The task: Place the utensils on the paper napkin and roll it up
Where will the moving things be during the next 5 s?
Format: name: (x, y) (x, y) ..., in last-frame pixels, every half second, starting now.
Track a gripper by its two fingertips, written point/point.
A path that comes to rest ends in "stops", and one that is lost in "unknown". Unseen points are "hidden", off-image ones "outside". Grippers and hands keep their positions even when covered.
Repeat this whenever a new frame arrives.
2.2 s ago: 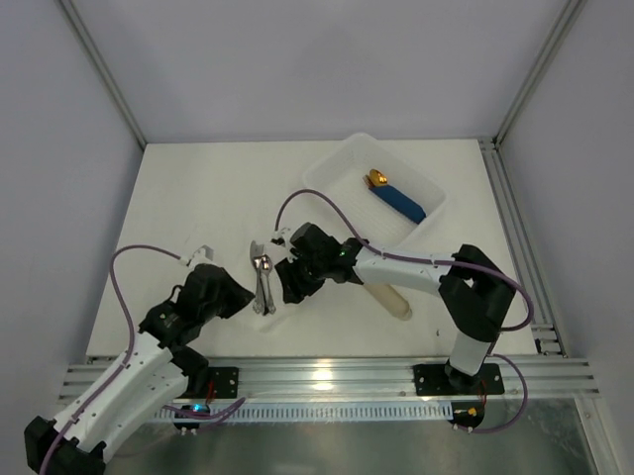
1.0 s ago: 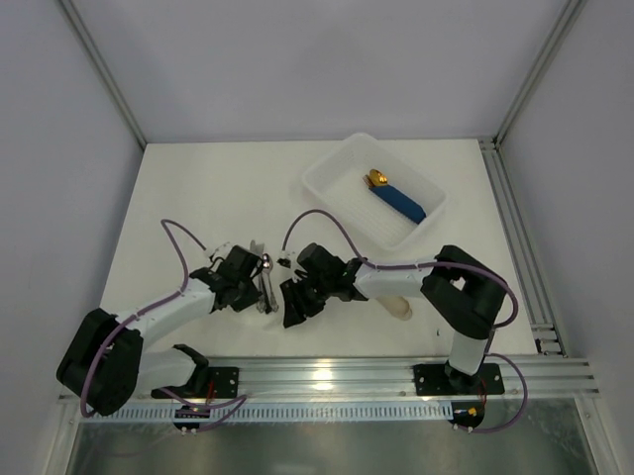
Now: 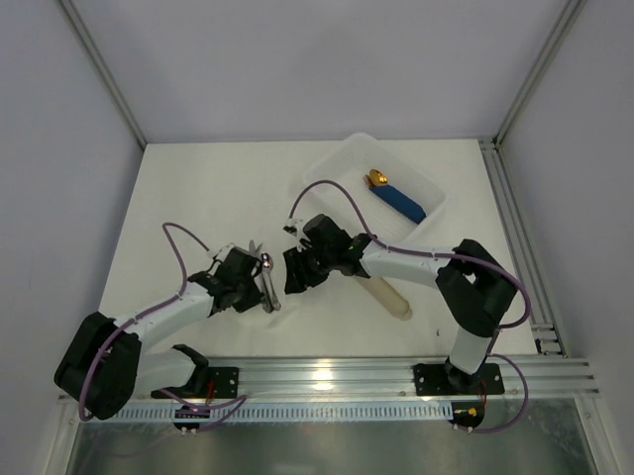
robot's left gripper: (260, 300)/(260, 300) (266, 298)/(266, 298) (267, 297)/(267, 297) (268, 296)/(268, 296) (260, 293)/(264, 290) (255, 301)/(257, 300) (254, 305)/(254, 305) (254, 305)/(254, 305) (253, 303)/(253, 303) (247, 303)/(247, 303) (245, 302)/(245, 302)
robot's right gripper: (286, 292)/(297, 286) (279, 298)/(288, 294) (275, 301)/(284, 297) (288, 288)/(297, 284) (294, 322)/(302, 302) (293, 320)/(300, 301) (290, 324)/(295, 307) (290, 317)/(293, 307) (289, 311)/(289, 311) stops

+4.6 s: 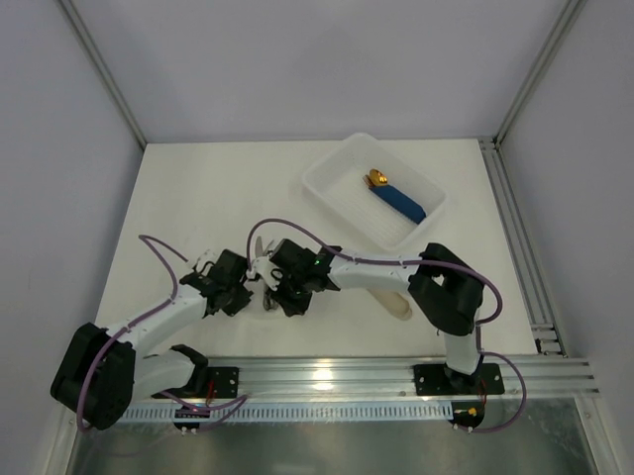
robot's left gripper: (247, 303)/(247, 303) (244, 302)/(244, 302) (243, 302)/(243, 302) (243, 302)/(243, 302) (250, 294)/(251, 294) (244, 302)/(247, 300) (235, 294)/(241, 289) (230, 296)/(236, 291) (231, 297)/(237, 292) (237, 297)/(238, 297) (245, 296)/(245, 296)
robot's right gripper: (287, 314)/(287, 314) (287, 311)/(287, 311) (287, 312)/(287, 312) (281, 314)/(282, 311) (262, 312)/(265, 302) (270, 291)/(275, 282) (271, 314)/(273, 305) (275, 321)/(277, 313) (273, 319)/(276, 313) (271, 308)/(271, 308) (269, 297)/(269, 297)

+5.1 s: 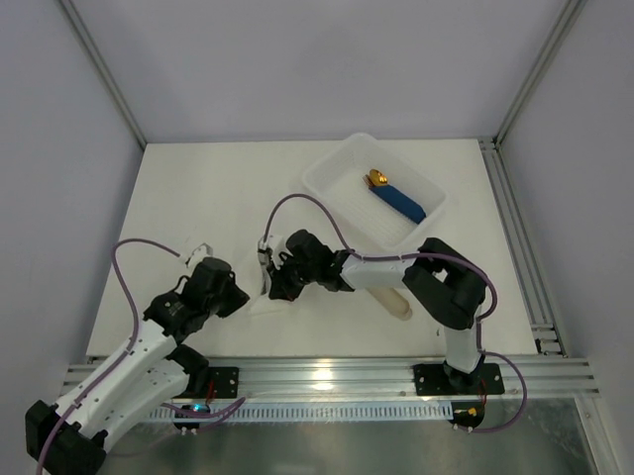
robot's left gripper: (247, 296)/(247, 296) (258, 298)/(258, 298) (268, 297)/(268, 297) stops
robot's right gripper: (271, 295)/(271, 295) (272, 291)/(272, 291) (273, 291)/(273, 291) (273, 291)/(273, 290) (288, 276)/(297, 271) (303, 280)/(321, 278) (293, 278)/(306, 280) (288, 277)/(297, 279) (297, 279)/(299, 279) (284, 270)/(284, 270) (269, 271)/(269, 271)

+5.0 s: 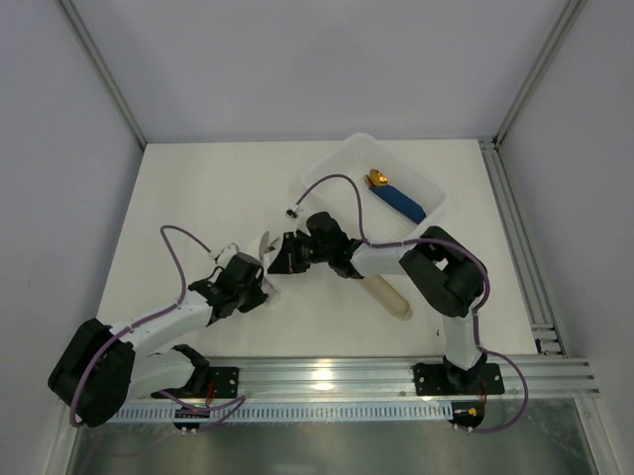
robot's left gripper: (264, 297)/(264, 297) (263, 297)/(263, 297) (264, 292)/(264, 292) (272, 295)/(272, 295) (273, 298)/(273, 298) (272, 300)/(272, 300) (264, 278)/(264, 278) (269, 290)/(269, 290) (271, 292)/(271, 292) (264, 298)/(264, 298) (263, 302)/(263, 302)
robot's right gripper: (269, 271)/(269, 271) (262, 275)/(262, 275) (262, 277)/(262, 277) (262, 278)/(262, 278) (256, 283)/(256, 283) (251, 287)/(251, 287) (252, 288)/(252, 288) (251, 288)/(251, 288) (251, 288)/(251, 288) (250, 288)/(253, 287) (268, 265)/(272, 264)

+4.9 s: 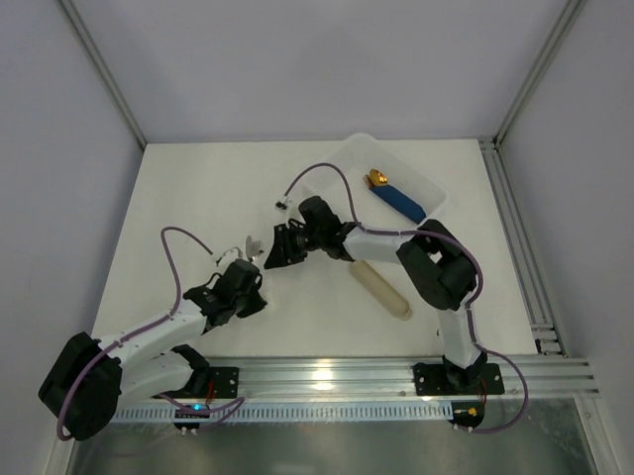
robot's left gripper: (263, 302)/(263, 302) (263, 303)/(263, 303) (263, 303)/(263, 303) (258, 261)/(259, 261) (250, 270)/(250, 270) (248, 268)/(248, 268) (245, 271)/(245, 271) (244, 278)/(244, 278) stops
robot's right gripper: (265, 268)/(269, 266) (265, 286)/(265, 286) (262, 298)/(262, 298) (263, 299)/(263, 299) (263, 299)/(263, 299) (263, 300)/(263, 300) (262, 300)/(262, 300) (262, 299)/(262, 299) (261, 298)/(261, 298) (264, 287)/(265, 287) (252, 296)/(252, 296)

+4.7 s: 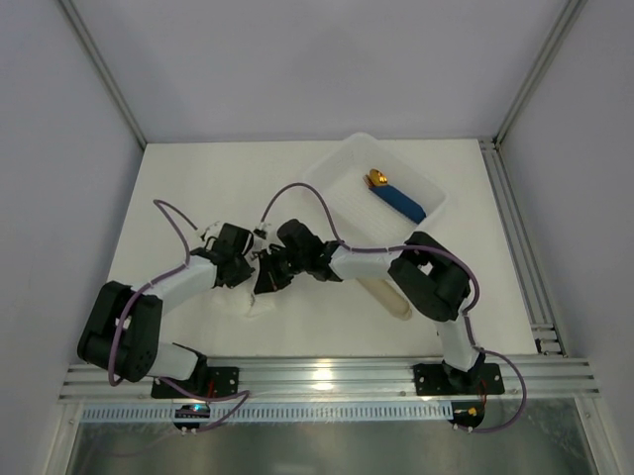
robot's left gripper: (245, 277)/(245, 277) (248, 279)/(248, 279) (248, 280)/(248, 280) (248, 280)/(248, 280) (248, 280)/(248, 280) (248, 280)/(248, 280) (248, 280)/(248, 280) (245, 285)/(246, 284) (229, 294)/(241, 284) (230, 319)/(243, 308) (241, 307)/(243, 305)
robot's right gripper: (256, 291)/(256, 291) (248, 298)/(248, 298) (253, 302)/(253, 302) (262, 297)/(262, 297) (262, 298)/(262, 298) (264, 281)/(264, 281) (257, 283)/(257, 283) stops

